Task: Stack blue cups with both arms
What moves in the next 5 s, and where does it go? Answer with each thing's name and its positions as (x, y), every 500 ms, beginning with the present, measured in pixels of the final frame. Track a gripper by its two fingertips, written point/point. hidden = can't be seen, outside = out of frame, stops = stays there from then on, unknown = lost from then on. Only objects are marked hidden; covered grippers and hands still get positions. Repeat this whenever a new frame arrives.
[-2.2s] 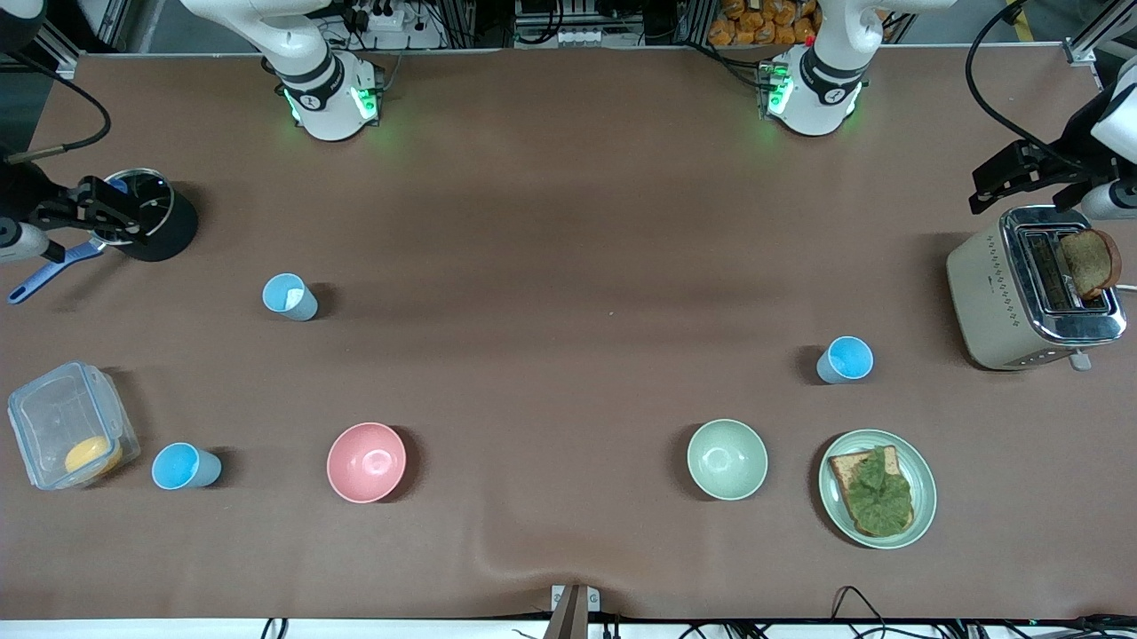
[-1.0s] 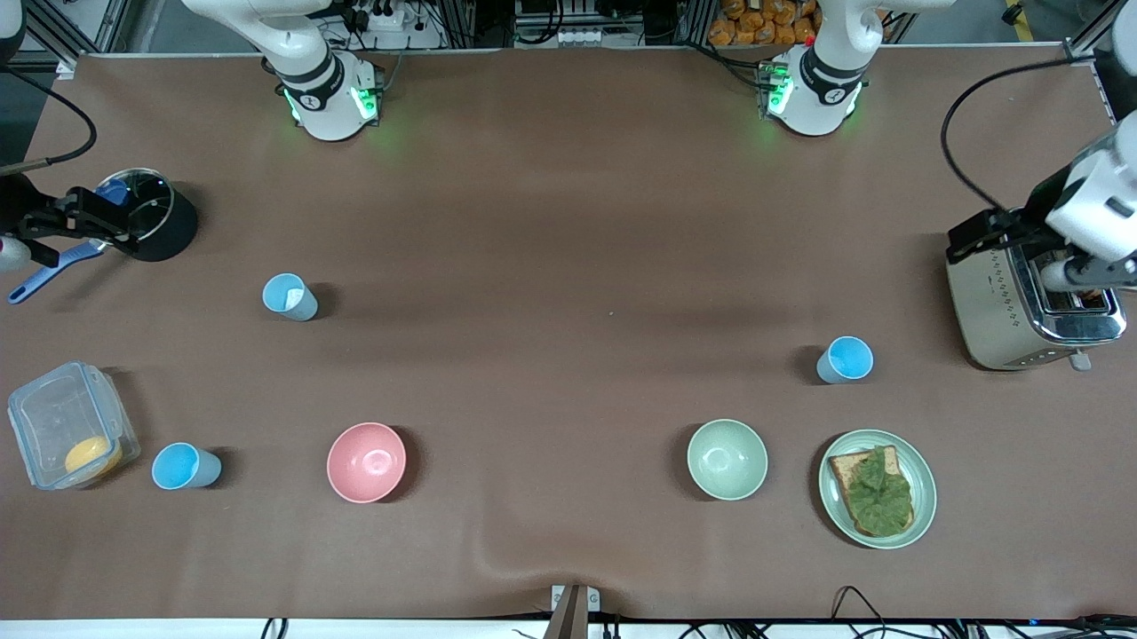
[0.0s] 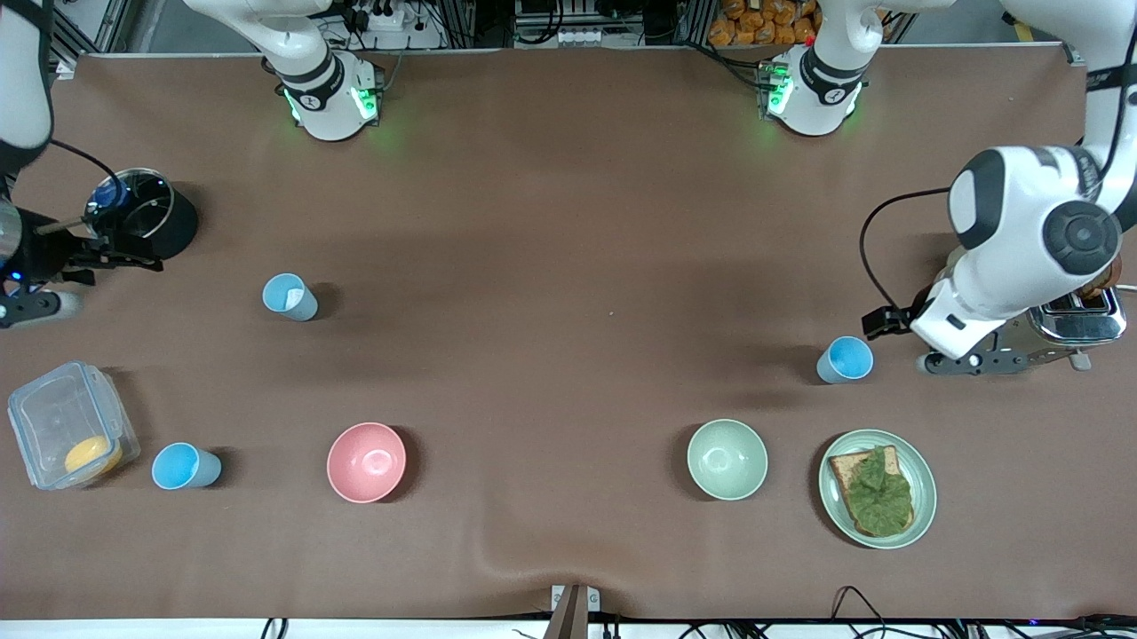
blue cup with white item inside: (290, 296) (290, 296) (290, 296) (290, 296) (290, 296) (292, 297) (308, 298) (369, 290) (470, 271) (529, 270) (571, 270)
empty blue cup: (844, 360) (844, 360) (844, 360) (843, 361) (846, 364) (857, 366) (872, 354) (879, 332) (862, 319) (831, 310) (804, 304)
robot's left gripper: (871, 336)/(927, 333) (853, 361)/(904, 358) (853, 365)/(899, 361) (847, 363)/(872, 360) (857, 365)/(858, 365) (872, 368)/(874, 368) (886, 364)/(887, 363) (912, 328)/(913, 327) (878, 325)/(880, 325) (856, 315)/(857, 315) (823, 307)/(825, 307)
robot's right gripper: (96, 277)/(158, 264) (150, 298)/(204, 285) (201, 306)/(250, 294) (220, 302)/(267, 291) (236, 305)/(277, 296) (258, 303)/(273, 300) (279, 301)/(280, 300) (341, 298)/(342, 297) (465, 260)/(466, 259) (542, 256)/(543, 256) (547, 266)/(558, 267)

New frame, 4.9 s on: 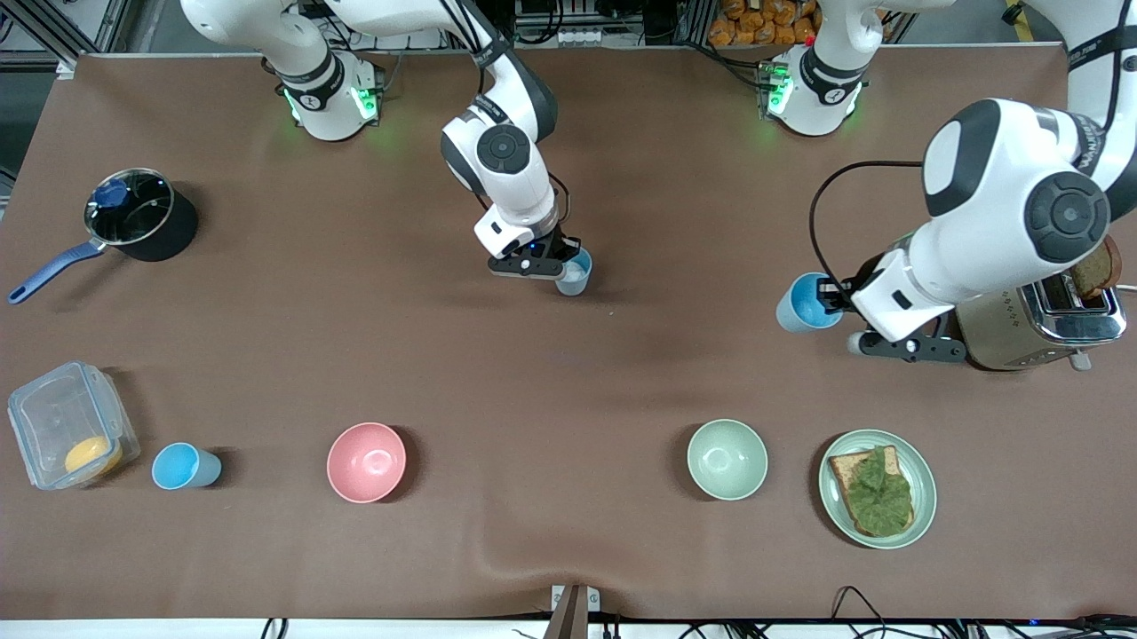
empty blue cup: (808, 304) (792, 307) (762, 306) (673, 298) (607, 292) (578, 274) (566, 264) stops
robot's left gripper: (828, 308)/(830, 308) (811, 312)/(812, 312) (786, 312)/(787, 313) (689, 302)/(690, 302) (623, 289)/(624, 289) (590, 262)/(591, 261) (585, 252)/(586, 252) (583, 257)/(585, 257) (567, 264)/(595, 260) (646, 284)/(702, 273) (811, 274)/(879, 269)
robot's right gripper: (551, 264)/(554, 265) (529, 267)/(564, 271) (451, 272)/(503, 274) (314, 257)/(371, 254) (174, 256)/(233, 246) (123, 265)/(190, 257) (113, 273)/(182, 266) (115, 287)/(184, 281) (108, 285)/(176, 279) stops

